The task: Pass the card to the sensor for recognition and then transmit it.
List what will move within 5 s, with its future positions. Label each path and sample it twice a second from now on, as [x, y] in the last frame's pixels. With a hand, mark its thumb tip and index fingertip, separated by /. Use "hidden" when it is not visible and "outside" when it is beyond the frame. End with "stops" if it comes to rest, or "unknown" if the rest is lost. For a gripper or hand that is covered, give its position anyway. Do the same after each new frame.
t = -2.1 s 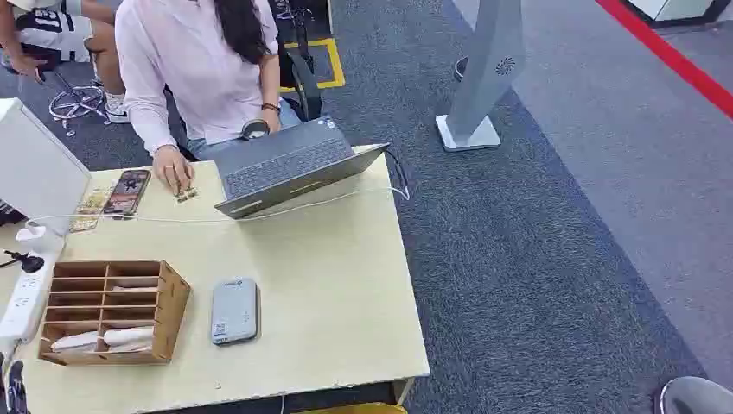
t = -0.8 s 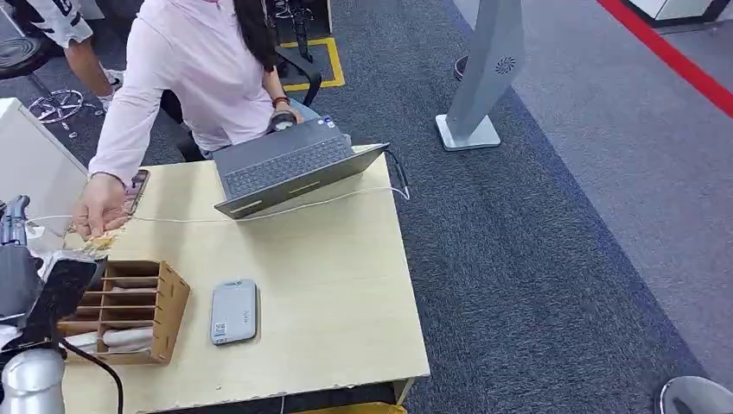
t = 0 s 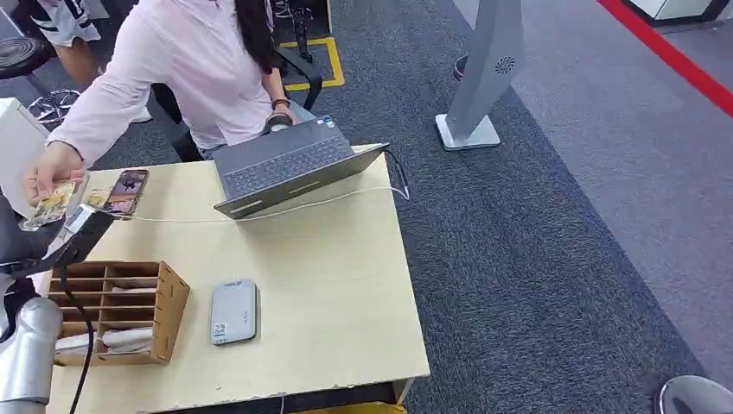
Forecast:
yellow printed card: [55, 201] [45, 191] [45, 191] [137, 222] [188, 258] [238, 295] [233, 301] [214, 300] [126, 198] [106, 160] [135, 170]
robot hand: [60, 220]/[3, 192] [47, 200]/[40, 185] [44, 197]/[40, 186] [151, 228]/[151, 218] [196, 262]/[194, 252] [241, 297]/[238, 286] [234, 304]/[230, 293] [214, 303]/[211, 293] [130, 203]/[123, 191] [92, 169]/[75, 144] [100, 185]/[72, 141]
human hand on the left: [78, 176]/[45, 194] [65, 180]/[37, 189] [183, 112]/[189, 120] [275, 121]/[281, 128] [269, 113]/[273, 121] [263, 105]/[266, 114] [266, 104]/[270, 113] [271, 105]/[276, 114] [275, 110]/[279, 121] [253, 123]/[255, 134] [216, 143]/[214, 150]

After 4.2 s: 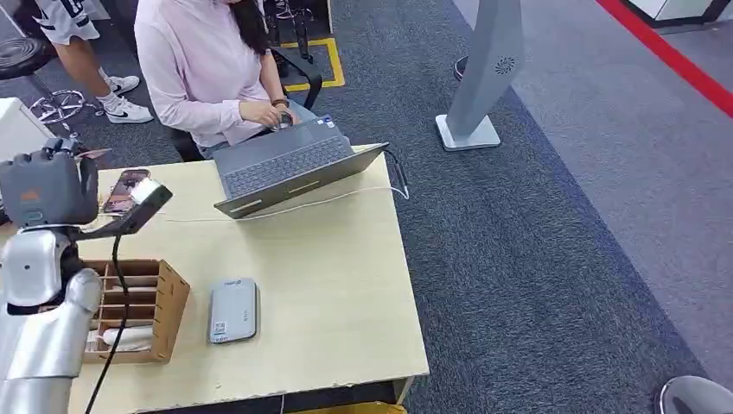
yellow printed card: [88, 154] [118, 164] [147, 174] [176, 184] [181, 187] stops
robot hand: [87, 159]/[77, 145] [95, 175]/[74, 143] [104, 191]/[71, 140] [112, 207]/[68, 137] [148, 300]/[114, 236] [162, 377]/[138, 310] [149, 398]/[125, 330] [141, 391]/[113, 325] [142, 386]/[113, 320] [142, 381]/[112, 315] [140, 379]/[109, 313]
human hand on the left: [276, 111]/[279, 123] [238, 131]/[239, 140] [200, 151]/[198, 157] [163, 170]/[157, 174] [237, 133]/[240, 140] [265, 110]/[270, 118] [265, 103]/[268, 112] [266, 104]/[269, 113] [266, 106]/[270, 116] [267, 108]/[271, 118] [272, 109]/[276, 120]

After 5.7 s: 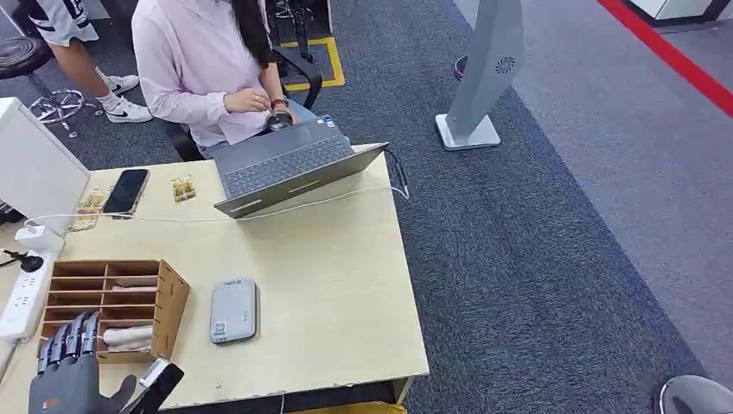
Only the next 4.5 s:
yellow printed card: hidden hidden hidden [124, 347] [124, 347] [80, 267] [37, 187] [13, 138] [164, 190] [163, 188]
wooden slotted organizer: [113, 312] [113, 312] [113, 312] [112, 318] [112, 319] [112, 318] [112, 317] [112, 317] [109, 319] [104, 324]
robot hand: [131, 377]/[95, 315] [130, 372]/[94, 309] [128, 366]/[93, 306] [117, 351]/[108, 337] [117, 348]/[105, 334] [74, 271]/[65, 257] [31, 195]/[24, 181] [16, 146]/[6, 126] [52, 225]/[3, 234] outside
human hand on the left: [266, 97]/[269, 108] [266, 102]/[270, 113] [271, 111]/[275, 123] [262, 101]/[263, 112] [262, 106]/[265, 117] [174, 117]/[170, 132] [85, 127]/[76, 147] [31, 132]/[27, 148] [179, 172]/[172, 189] [249, 119]/[252, 132]
human hand on the right: [278, 112]/[292, 123] [278, 112]/[292, 123] [281, 112]/[293, 123] [278, 112]/[292, 123] [278, 112]/[292, 123] [278, 112]/[292, 123] [278, 112]/[292, 123] [278, 111]/[292, 122] [274, 110]/[287, 121] [261, 104]/[278, 125]

